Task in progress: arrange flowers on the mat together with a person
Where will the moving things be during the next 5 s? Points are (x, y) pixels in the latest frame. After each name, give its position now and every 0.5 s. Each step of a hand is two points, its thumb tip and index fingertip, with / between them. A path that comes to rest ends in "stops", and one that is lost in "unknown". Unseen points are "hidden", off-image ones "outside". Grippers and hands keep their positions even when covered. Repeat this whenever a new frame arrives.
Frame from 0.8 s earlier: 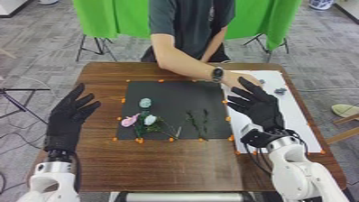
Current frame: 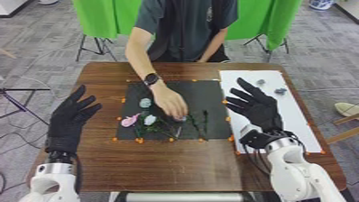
left robot hand: (101, 105)/(94, 98) (102, 108)/(96, 99) (103, 105)/(97, 97) (105, 103)/(99, 94) (107, 100)/(101, 92) (109, 98)/(103, 90) (108, 95)/(102, 87) (108, 90)/(102, 82) (104, 94)/(97, 86) (104, 97)/(97, 89) (106, 98)/(100, 90)
right robot hand: (226, 105)/(226, 98) (224, 107)/(225, 100) (254, 101)/(252, 92) (278, 96)/(274, 85) (278, 95)/(278, 86) (279, 93)/(282, 87) (275, 99)/(275, 93) (273, 96)/(275, 89) (250, 81)/(252, 76) (208, 88)/(209, 82) (197, 107)/(199, 101)
human hand, with watch on the left: (182, 114)/(184, 117) (174, 51)/(176, 53) (187, 52)/(189, 55) (197, 53)/(200, 57) (196, 55)/(200, 59) (195, 58)/(199, 61) (179, 59)/(177, 63) stops

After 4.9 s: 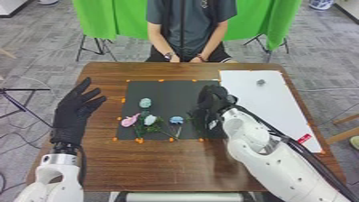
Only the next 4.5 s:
small grey-blue flower: (261, 82) (261, 82) (261, 82) hidden hidden hidden (261, 82) hidden (214, 118) (214, 118)
left robot hand: (105, 98)/(99, 90) (106, 98)/(101, 90) (105, 99)/(99, 90) (104, 100)/(97, 91) (105, 102)/(98, 93) (107, 104)/(100, 95) (108, 105)/(102, 97) stops
right robot hand: (199, 106)/(200, 100) (193, 111)/(195, 105) (190, 109)/(192, 100) (222, 85)/(222, 75) (229, 89)/(229, 80) (230, 101)/(230, 92) (231, 112)/(231, 105) (229, 111)/(230, 104) (225, 109)/(227, 101) (225, 108)/(227, 100)
human hand, with watch on the left: (179, 59)/(177, 63) (179, 59)/(177, 63) (179, 59)/(177, 63) (179, 59)/(177, 63) (201, 66)/(201, 69) (229, 74)/(232, 76) (257, 82)/(262, 83) (223, 111)/(225, 114) (191, 53)/(196, 56) (163, 61)/(159, 64)

